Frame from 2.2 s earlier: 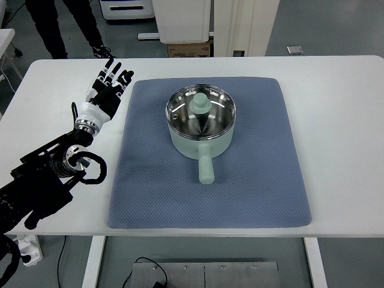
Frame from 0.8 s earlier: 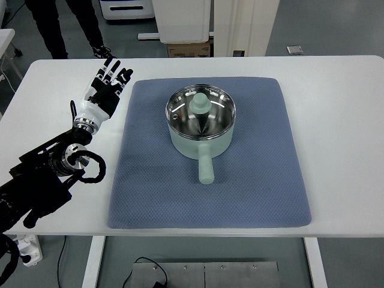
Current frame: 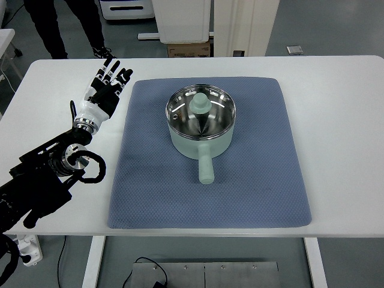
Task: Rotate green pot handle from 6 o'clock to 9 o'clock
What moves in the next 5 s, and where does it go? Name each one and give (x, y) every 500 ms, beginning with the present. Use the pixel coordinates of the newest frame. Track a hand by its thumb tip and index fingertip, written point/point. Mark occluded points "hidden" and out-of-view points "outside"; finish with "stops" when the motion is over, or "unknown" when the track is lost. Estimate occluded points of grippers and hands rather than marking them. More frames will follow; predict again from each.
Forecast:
black and white robot hand: (131, 71)/(110, 58) (125, 55)/(104, 37) (138, 41)/(120, 12) (171, 43)/(158, 0) (197, 51)/(200, 0) (213, 109)/(246, 55) (227, 178)/(292, 121) (206, 196)/(273, 165) (196, 197)/(261, 178) (182, 202)/(244, 190) (170, 207)/(231, 199)

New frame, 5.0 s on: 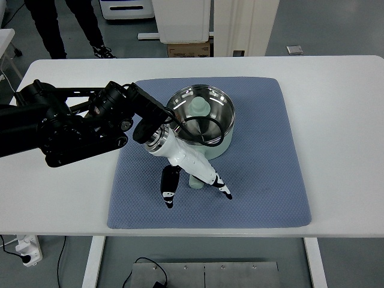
green pot with lid: (200, 125) (198, 124) (195, 123) (192, 122) (190, 119) stops
black and white robot hand: (170, 208)/(232, 199) (152, 200)/(213, 194) (135, 189)/(195, 183) (122, 181)/(181, 176) (106, 161)/(162, 156) (103, 154)/(157, 148) (134, 186)/(195, 173) (179, 135)/(225, 103) (206, 44)/(226, 0) (161, 18)/(157, 0) (150, 44)/(131, 5)

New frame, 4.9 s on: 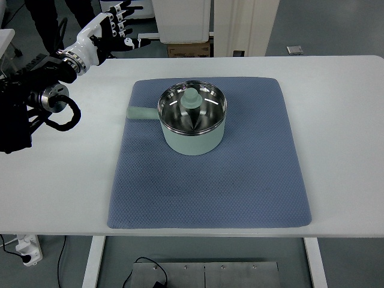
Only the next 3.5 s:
black and white robot hand: (150, 41)/(131, 2) (152, 54)/(134, 18) (139, 59)/(119, 34) (130, 65)/(108, 49) (132, 73)/(112, 60) (129, 71)/(109, 59) (128, 62)/(106, 52) (129, 52)/(109, 38)

